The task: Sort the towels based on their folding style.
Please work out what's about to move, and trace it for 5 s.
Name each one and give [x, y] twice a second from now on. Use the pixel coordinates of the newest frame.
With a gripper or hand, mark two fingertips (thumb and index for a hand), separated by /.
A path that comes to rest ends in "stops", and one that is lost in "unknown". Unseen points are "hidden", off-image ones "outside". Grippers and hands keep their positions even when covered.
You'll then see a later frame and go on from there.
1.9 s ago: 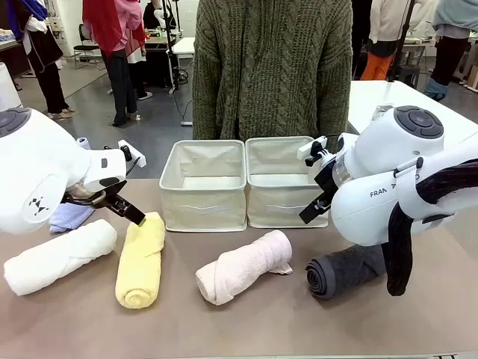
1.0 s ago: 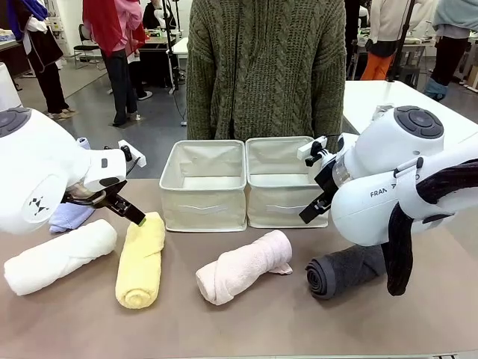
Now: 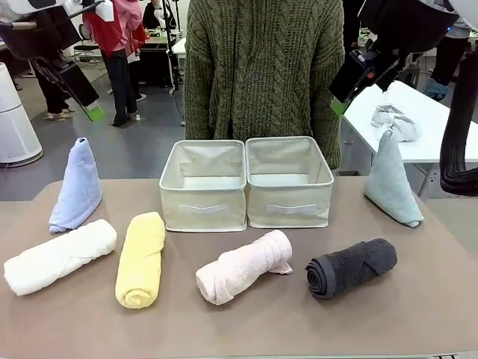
robot's left gripper: [98, 118]/[74, 98] [97, 126]/[74, 107] [31, 87]/[35, 87] outside outside outside stops
robot's right gripper: [377, 89]/[336, 110] [375, 97]/[335, 117] [421, 63]/[418, 48] outside outside outside stops

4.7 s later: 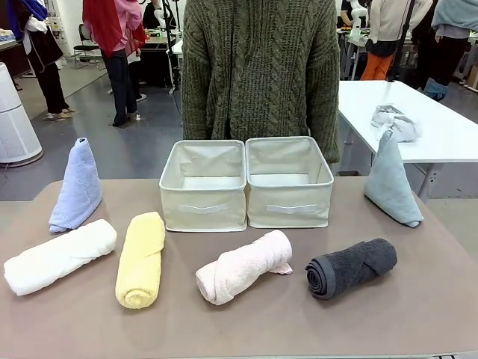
dark gray rolled towel: [351, 268] [351, 268] [351, 268] [350, 268] [348, 216] [315, 120] [288, 117] [282, 148] [282, 160] [281, 165] [281, 169]
hand on the left: outside outside outside outside outside [231, 141]/[227, 148] [252, 131]/[248, 139] [249, 137]/[244, 141] [249, 139]/[244, 142] [249, 139]/[244, 142] [241, 139]/[235, 143]
hand on the right: outside [331, 131]/[345, 147] [338, 227]/[361, 260] [338, 245]/[355, 280] [340, 197]/[361, 230] [312, 100]/[314, 134] [288, 101]/[280, 129] [278, 133]/[272, 158] [274, 147]/[268, 171] [271, 152]/[268, 178] [276, 145]/[274, 169]
robot's left gripper: outside outside outside outside [16, 94]/outside [58, 142]/[25, 137] [78, 155]/[48, 151] [86, 156]/[60, 151] [89, 156]/[65, 152] [87, 160]/[71, 157] [82, 161]/[77, 159]

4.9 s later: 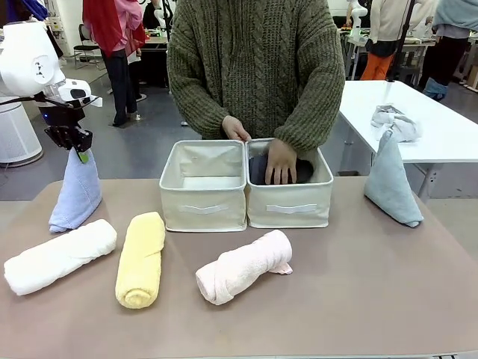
pink rolled towel: [243, 267] [243, 267] [243, 267] [243, 267] [243, 267] [243, 267] [243, 267] [243, 268] [243, 245] [260, 183] [298, 108]
blue triangle-folded towel: [77, 190] [76, 191] [36, 171] [23, 164] [10, 157] hidden hidden hidden hidden hidden [4, 150]
hand on the left: [249, 139]/[243, 142] [205, 141]/[199, 147] [208, 141]/[202, 148] [207, 145]/[196, 160] [207, 149]/[191, 172] [218, 188]/[196, 212] [247, 260]/[214, 263] [251, 274]/[216, 269] [249, 245]/[213, 245] [269, 175]/[241, 186] [300, 91]/[307, 125]
hand on the right: [269, 155]/[267, 183] [302, 104]/[300, 110] outside outside outside [330, 164]/[331, 172] [331, 166]/[333, 174] [331, 166]/[333, 174] [330, 163]/[333, 173] [326, 153]/[329, 163] [321, 132]/[322, 140]
robot's left gripper: [83, 161]/[76, 159] [80, 160]/[76, 159] [45, 136]/[42, 135] outside [18, 110]/[17, 108] outside outside outside outside outside outside

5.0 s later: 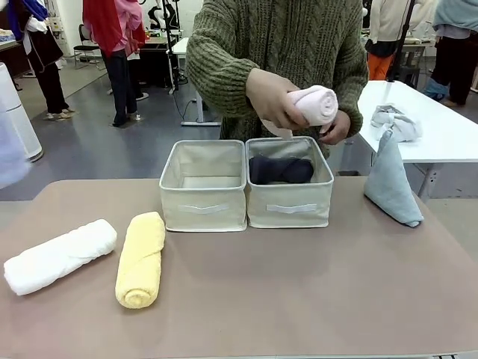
pink rolled towel: [298, 108] [286, 153] [285, 173] [284, 177] stops
blue triangle-folded towel: [4, 150] [122, 145] [128, 144] [144, 145] [186, 149] [209, 160] [202, 174] [202, 181] [204, 184] [207, 185] [210, 186]
hand on the left: [300, 91]/[307, 125] [300, 147]/[306, 165] [301, 165]/[306, 183] [298, 170]/[300, 187] [294, 172]/[291, 188] [294, 173]/[290, 188] [299, 146]/[294, 157] [271, 112]/[272, 121] [250, 91]/[255, 99] outside outside
hand on the right: [321, 132]/[322, 140] [311, 134]/[324, 145] [311, 138]/[320, 146] [310, 139]/[320, 146] [310, 140]/[320, 146] [310, 138]/[320, 145] [326, 156]/[330, 165] outside outside outside [321, 117]/[320, 126]
robot's left gripper: outside [127, 110]/[128, 107] [139, 109]/[140, 106] [155, 114]/[156, 110] [202, 127]/[203, 123] [221, 135]/[222, 132] [208, 157]/[210, 154] [207, 169]/[208, 166] [211, 177]/[212, 174] [213, 182]/[216, 177] [212, 182]/[217, 171]

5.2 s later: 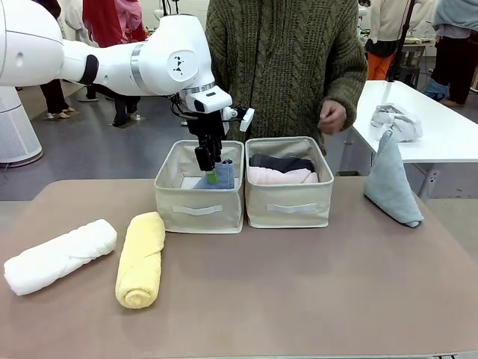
yellow rolled towel: [140, 260] [140, 260] [140, 260] [140, 260] [140, 260] [140, 261] [139, 256] [140, 219] [182, 149] [223, 79] [254, 118]
hand on the right: [321, 117]/[320, 126] [270, 110]/[271, 127] [219, 102]/[223, 129] [177, 152]/[193, 179] [137, 215]/[168, 241] [123, 245]/[160, 268] [123, 246]/[161, 265] [125, 208]/[163, 227] [175, 132]/[195, 163] [225, 57]/[227, 98] [252, 99]/[251, 132]
robot's left gripper: [211, 181]/[218, 166] [192, 158]/[198, 142] [15, 104]/[36, 85] outside outside outside outside outside outside stops
robot's right gripper: outside outside outside outside outside outside outside outside outside outside outside/[450, 99]

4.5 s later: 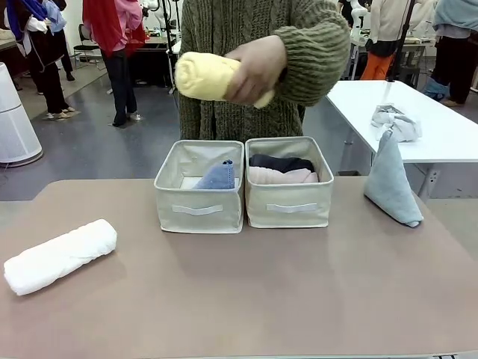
yellow rolled towel: [223, 79] [254, 118] [285, 157] [289, 174] [287, 185] [285, 189] stops
hand on the right: [225, 57]/[227, 98] [252, 99]/[251, 132] [278, 141]/[275, 167] [279, 160]/[279, 181] [274, 174]/[279, 191] [269, 177]/[277, 194] [270, 176]/[278, 193] [286, 159]/[293, 172] [306, 138]/[311, 147] outside outside
robot's right gripper: outside outside/[450, 99] outside outside [453, 124]/[422, 127] [454, 122]/[423, 125] [421, 126]/[392, 129] [418, 129]/[389, 134] [412, 138]/[385, 142] [404, 143]/[378, 144] [390, 150]/[384, 150]

